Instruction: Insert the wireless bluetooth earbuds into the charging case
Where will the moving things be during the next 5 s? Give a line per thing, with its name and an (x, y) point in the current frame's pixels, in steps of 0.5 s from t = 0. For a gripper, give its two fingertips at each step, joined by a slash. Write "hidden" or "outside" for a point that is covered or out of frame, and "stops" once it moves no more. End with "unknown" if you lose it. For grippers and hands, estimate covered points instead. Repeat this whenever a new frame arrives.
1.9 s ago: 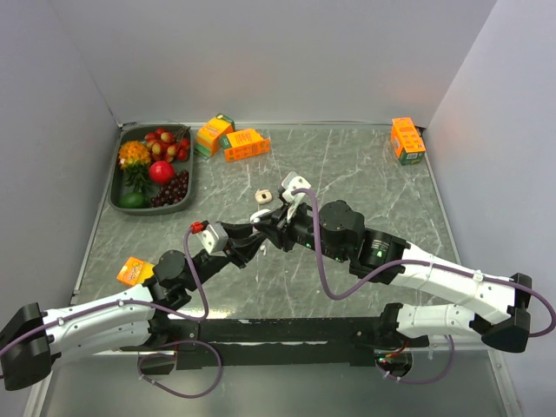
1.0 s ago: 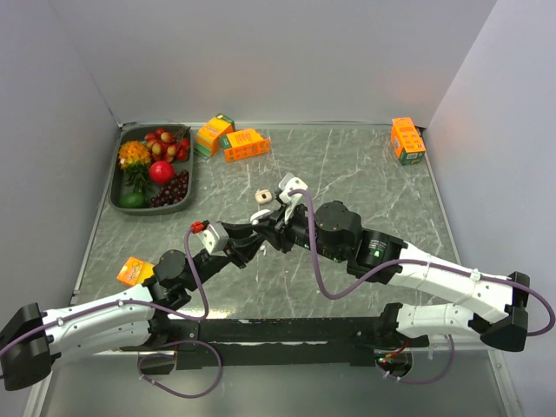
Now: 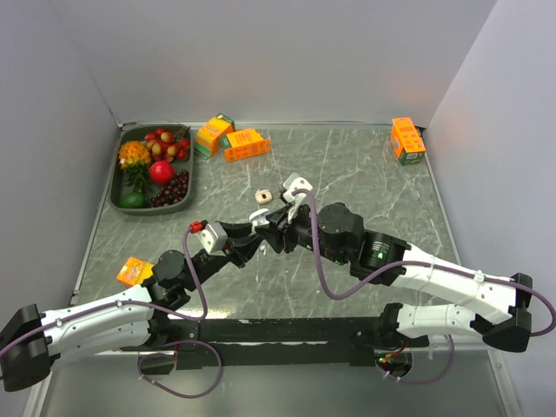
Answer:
white charging case: (259, 218) (260, 218) (261, 217) (261, 217) (260, 217) (259, 217) (254, 216) (240, 215) (228, 216) stops
white earbud: (262, 222) (265, 220) (267, 219) hidden hidden (263, 220) (259, 219) (246, 217) (234, 218) stops
robot's left gripper: (263, 223)/(269, 230) (263, 221)/(269, 228) (264, 222)/(270, 228) (264, 223)/(270, 229) (264, 222)/(269, 229) (263, 221)/(268, 228) (262, 221)/(268, 228) (242, 218)/(248, 224) (232, 220)/(239, 225) stops
robot's right gripper: (256, 227)/(266, 216) (262, 223)/(274, 212) (259, 223)/(273, 209) (257, 225)/(271, 211) (259, 224)/(273, 210) (260, 223)/(275, 209) (266, 218)/(281, 204) (282, 225)/(296, 217) (267, 253)/(280, 246) (261, 245)/(275, 241) (260, 245)/(273, 242)

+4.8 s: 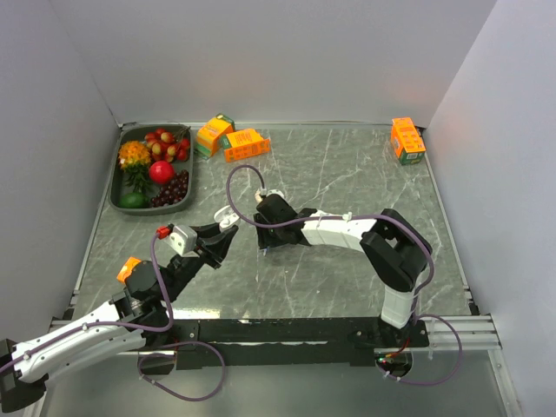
white charging case: (227, 217) (226, 217) (226, 217) (226, 217) (228, 218) (231, 218) (245, 216) (257, 214) (264, 211) (267, 211) (269, 212)
white earbud: (233, 219) (233, 219) (232, 219) (232, 219) (235, 220) (237, 220) (250, 218) (262, 215) (270, 213) stops
white earbud: (263, 250) (263, 250) (263, 250) (264, 250) (268, 251) hidden hidden (291, 197) (283, 207) (285, 205) (281, 209)
robot's left gripper: (230, 221)/(237, 226) (231, 221)/(237, 226) (231, 221)/(238, 226) (231, 221)/(238, 226) (232, 222)/(238, 227) (234, 222)/(241, 227) (244, 223)/(250, 228) (258, 217)/(264, 223) (266, 213)/(272, 219) (271, 216)/(276, 222) (273, 217)/(278, 224)
robot's right gripper: (260, 244)/(273, 241) (261, 245)/(271, 243) (260, 248)/(268, 246) (262, 247)/(267, 246) (273, 241)/(277, 240) (290, 215)/(294, 214) (295, 187)/(299, 186) (293, 194)/(298, 191) (284, 203)/(289, 199) (282, 206)/(287, 203) (277, 210)/(282, 206)

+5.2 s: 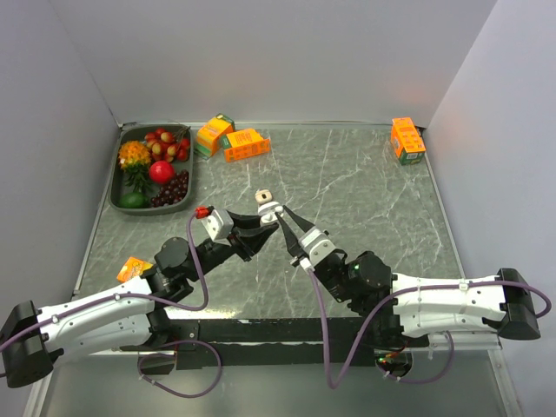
white charging case: (270, 213) (270, 213) (270, 213) (270, 214) (269, 214) (268, 214) (268, 221) (269, 228) (269, 230) (270, 230) (269, 215)
white earbud: (274, 216) (274, 216) (274, 217) (273, 218) (273, 217) (274, 217) (274, 223) (275, 230) (274, 232) hidden hidden
white earbud: (279, 210) (278, 211) (278, 211) (277, 212) (272, 214) (265, 219) (264, 226) (266, 232) (265, 234) hidden hidden
robot's left gripper: (273, 217)/(278, 224) (272, 217)/(278, 224) (273, 218)/(278, 225) (271, 219)/(276, 226) (271, 218)/(276, 225) (270, 217)/(275, 224) (269, 221)/(274, 228) (270, 232)/(275, 239) (270, 232)/(275, 239) (269, 230)/(274, 237) (263, 215)/(269, 219)
robot's right gripper: (276, 210)/(281, 206) (275, 213)/(279, 209) (275, 212)/(280, 208) (275, 211)/(279, 207) (272, 214)/(282, 205) (272, 215)/(285, 202) (293, 171)/(297, 169) (261, 202)/(261, 202) (261, 216)/(261, 216) (263, 221)/(263, 221) (305, 196)/(308, 195)

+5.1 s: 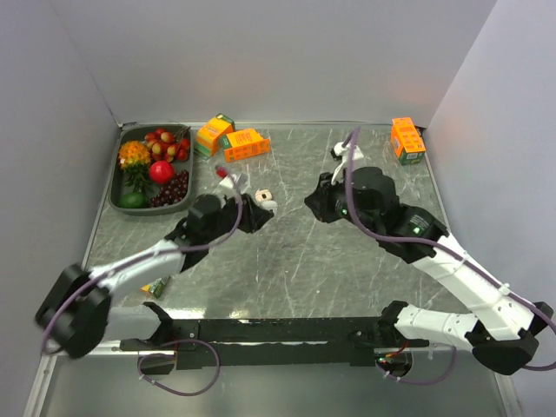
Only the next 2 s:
white charging case: (268, 207) (272, 217) (270, 219) stops
robot's left gripper: (267, 212)/(272, 214) (272, 222)/(276, 221) (269, 223)/(275, 222) (256, 225)/(269, 222) (215, 212)/(241, 206)
robot's right gripper: (306, 199)/(309, 198) (309, 214)/(312, 213) (310, 213)/(314, 212) (310, 213)/(314, 211) (314, 213)/(324, 211)

